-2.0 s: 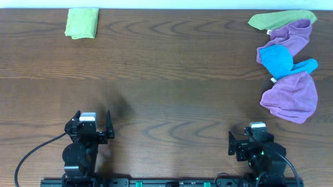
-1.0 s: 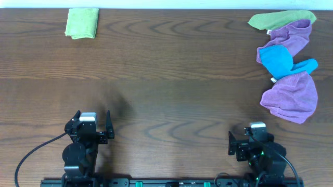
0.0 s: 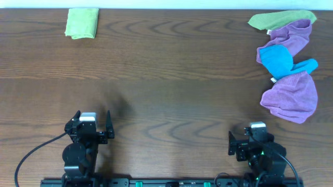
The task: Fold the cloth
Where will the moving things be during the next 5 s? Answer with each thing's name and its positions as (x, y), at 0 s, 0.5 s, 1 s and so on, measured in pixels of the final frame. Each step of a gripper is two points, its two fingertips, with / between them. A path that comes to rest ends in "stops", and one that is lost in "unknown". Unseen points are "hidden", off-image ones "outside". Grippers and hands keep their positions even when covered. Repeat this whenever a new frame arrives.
right gripper: (229, 131)/(259, 131) (231, 125)/(259, 127) (243, 113)/(266, 123) (258, 102)/(272, 108) (268, 95)/(277, 96) (278, 90)/(283, 91) (287, 86)/(290, 85) (291, 83)/(293, 82) (292, 79)/(294, 78) stops

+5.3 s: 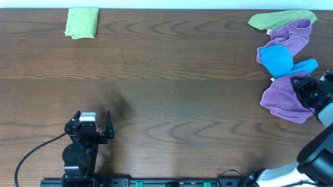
purple cloth: (290, 97) (290, 97) (290, 97) (290, 96) (289, 92) (259, 65) (220, 52) (188, 56) (175, 57) stops
right gripper: (291, 78)/(293, 77) (291, 81)/(292, 80) (291, 82)/(292, 81) (292, 78)/(293, 76) (284, 64)/(286, 63) (256, 33)/(257, 32) (231, 26)/(231, 24) (214, 41)/(214, 39) (206, 52)/(206, 50) (204, 61)/(204, 59) (202, 70)/(202, 68)

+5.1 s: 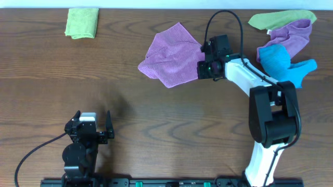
purple cloth: (175, 57) (168, 61) (164, 64) (165, 65) (165, 65) (164, 64) (166, 67) (175, 79) (184, 86) stops
right gripper: (202, 72)/(202, 70) (189, 80)/(189, 78) (181, 86)/(181, 84) (191, 79)/(190, 77) (191, 79)/(191, 77) (187, 76)/(187, 74) (189, 81)/(189, 79) (206, 101)/(205, 99) (219, 107)/(217, 106) (219, 94)/(217, 93) (214, 80)/(214, 78)

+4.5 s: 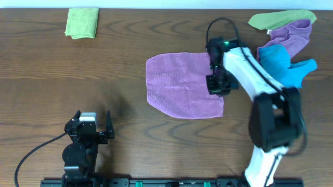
left gripper: (79, 111)/(109, 110) (79, 111)/(109, 110) (79, 111)/(109, 110) (105, 113)/(125, 114) (118, 111)/(134, 112) (128, 106)/(141, 108) (141, 100)/(149, 102) (154, 94)/(156, 96) (162, 93)/(162, 95) (169, 97)/(169, 99) (177, 111)/(177, 113)
right gripper: (219, 94)/(217, 93) (214, 80)/(214, 78) (201, 98)/(201, 96) (204, 103)/(203, 101) (203, 100)/(202, 98) (203, 96)/(202, 94) (205, 95)/(204, 93) (207, 93)/(206, 91) (208, 93)/(207, 90) (208, 92)/(207, 90) (207, 90)/(207, 88)

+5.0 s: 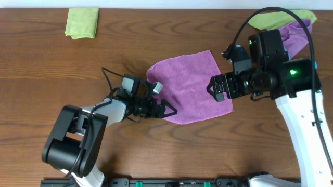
purple cloth: (189, 88) (191, 88) (190, 90) (190, 90) (190, 90) (190, 90) (190, 90) (190, 90) (190, 90) (189, 89) (179, 85)
left gripper: (177, 111)/(177, 113) (179, 112)/(179, 114) (180, 118)/(180, 120) (184, 104)/(184, 106) (178, 90)/(178, 92) (162, 79)/(162, 81) (156, 77)/(156, 79) (155, 77)/(155, 79) (155, 78)/(155, 81) (149, 76)/(149, 78) (141, 73)/(141, 75)
right gripper: (207, 90)/(207, 88) (207, 88)/(206, 86) (207, 87)/(207, 85) (212, 83)/(212, 81) (223, 80)/(223, 78) (231, 72)/(231, 70) (238, 66)/(238, 64) (243, 63)/(243, 61) stops

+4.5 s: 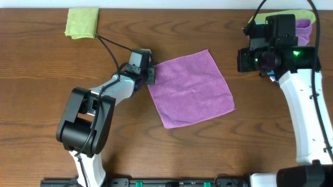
purple cloth: (189, 89) (179, 85) (169, 82) (160, 78) (160, 78) (160, 78) (160, 78) (159, 79) (160, 82) (160, 86) (161, 88)
left gripper: (149, 76)/(149, 78) (141, 73)/(141, 75) (134, 71)/(134, 73) (126, 68)/(126, 70) (125, 54)/(125, 56) (118, 58)/(118, 60) (120, 59)/(120, 61) (120, 60)/(120, 62) (117, 65)/(117, 68) (113, 71)/(113, 73) (113, 79)/(113, 81)
right gripper: (243, 63)/(243, 61) (242, 64)/(242, 62) (242, 65)/(242, 63) (241, 66)/(241, 64) (218, 78)/(217, 75) (198, 86)/(197, 84) (195, 88)/(195, 86) (197, 94)/(197, 92) (202, 97)/(201, 95) (206, 100)/(206, 98) (207, 103)/(207, 101)

